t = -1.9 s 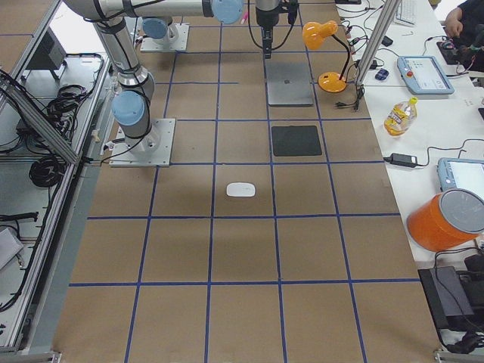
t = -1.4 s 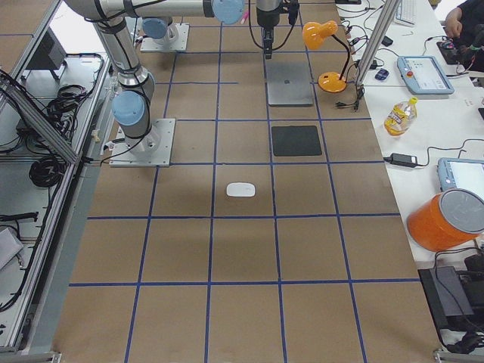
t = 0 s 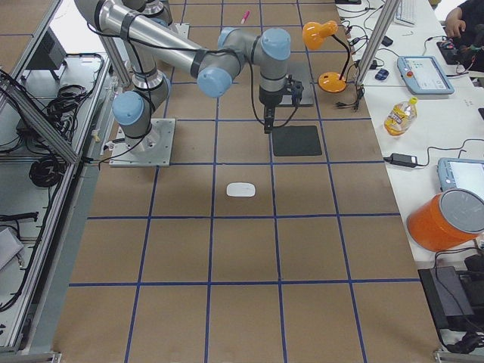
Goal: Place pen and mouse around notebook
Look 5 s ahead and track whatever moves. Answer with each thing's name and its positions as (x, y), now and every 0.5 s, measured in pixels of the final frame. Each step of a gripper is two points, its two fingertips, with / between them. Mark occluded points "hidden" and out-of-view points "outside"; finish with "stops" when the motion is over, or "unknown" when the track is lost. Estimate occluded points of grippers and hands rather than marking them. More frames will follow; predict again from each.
white computer mouse: (241, 190) (241, 190) (241, 190) (241, 190) (242, 190) (249, 183) (272, 163) (295, 143) (303, 135) (299, 137) (296, 138)
robot's left gripper: outside outside outside/(256, 1) outside outside outside outside (240, 4)/(248, 9) (244, 8)/(254, 12) (246, 12)/(256, 16) (245, 13)/(254, 18)
robot's right gripper: (269, 115)/(268, 133) (248, 161)/(248, 180) (241, 176)/(241, 196) (240, 181)/(240, 200) (240, 185)/(240, 199) (247, 182)/(247, 195) (278, 155)/(280, 167) (303, 133)/(305, 144) (298, 132)/(300, 142) (294, 133)/(296, 143) (294, 128)/(297, 144)

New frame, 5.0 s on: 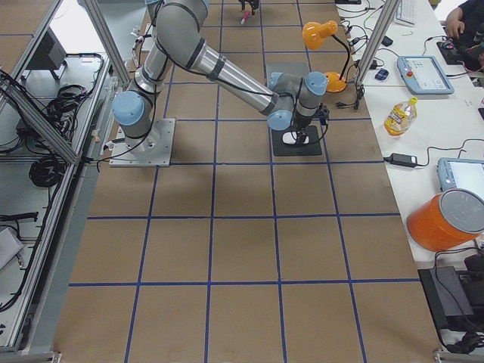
pink pen: (245, 17) hidden hidden (245, 17) (244, 16) (242, 16) (241, 12) (240, 14) (239, 30) (242, 44) (246, 58)
robot's left gripper: (245, 13)/(254, 18) (245, 15)/(254, 19) (245, 15)/(254, 19) (245, 16)/(253, 20) (244, 18)/(249, 21) (245, 18)/(247, 19) (245, 12)/(247, 13) (244, 14)/(245, 16) (242, 29)/(245, 30) (244, 46)/(247, 47) (250, 62)/(253, 63)
robot's right gripper: (294, 129)/(297, 145) (286, 103)/(290, 118) (270, 65)/(273, 81) (263, 50)/(267, 65) (262, 46)/(266, 61) stops

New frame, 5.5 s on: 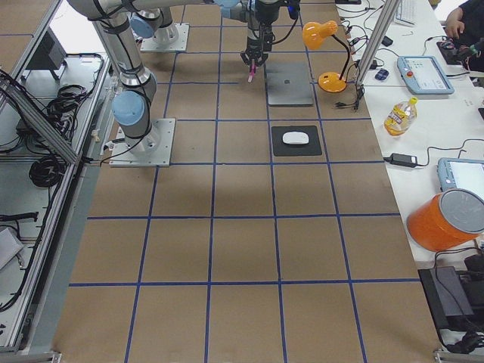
robot's left gripper: (252, 73)/(255, 73) (251, 76)/(255, 76) (251, 77)/(254, 77) (249, 78)/(252, 78) (246, 78)/(251, 79) (243, 77)/(248, 78) (242, 63)/(258, 66) (249, 36)/(263, 41) (250, 9)/(258, 16) outside outside

